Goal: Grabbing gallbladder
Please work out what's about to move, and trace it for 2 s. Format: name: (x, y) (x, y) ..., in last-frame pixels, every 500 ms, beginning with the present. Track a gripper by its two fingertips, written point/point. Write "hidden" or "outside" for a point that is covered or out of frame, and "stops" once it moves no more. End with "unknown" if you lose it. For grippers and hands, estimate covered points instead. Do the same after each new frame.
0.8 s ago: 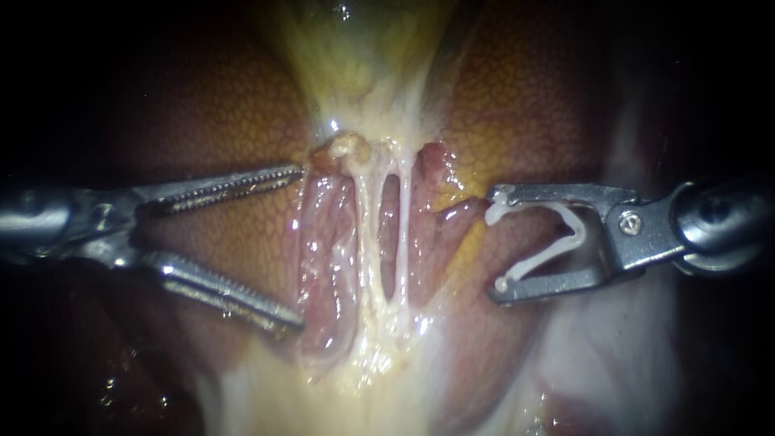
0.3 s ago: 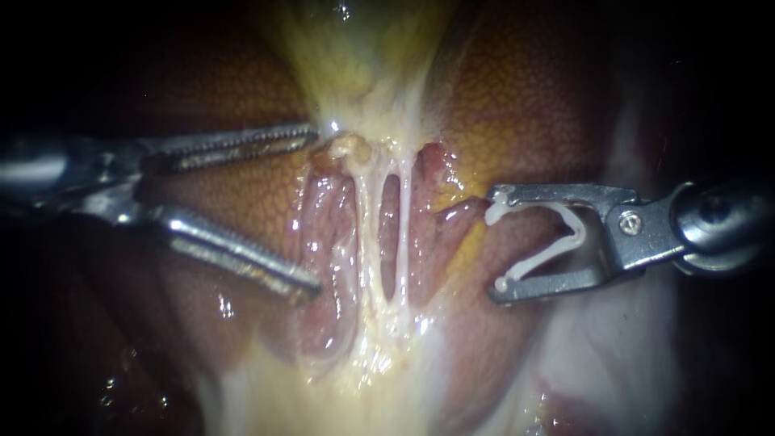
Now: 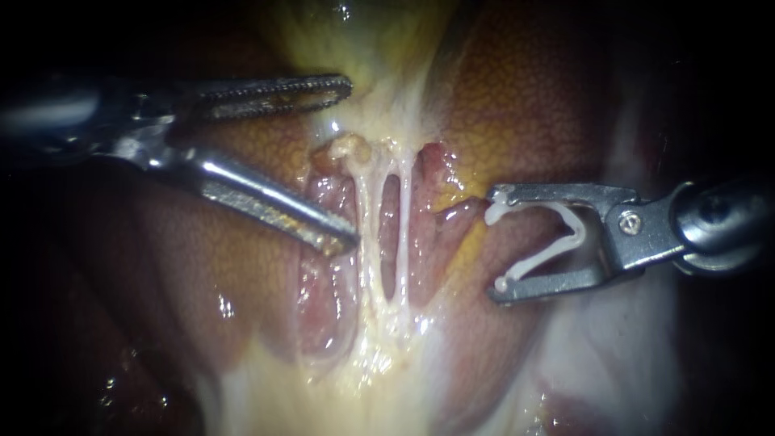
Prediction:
green-yellow gallbladder: (366, 63) (366, 63) (366, 61) (363, 55) (356, 42)
left gripper (grasping forceps): (351, 86)/(357, 241) (352, 117)/(363, 208) (345, 132)/(353, 177) (327, 121)/(333, 138) (294, 74)/(295, 87)

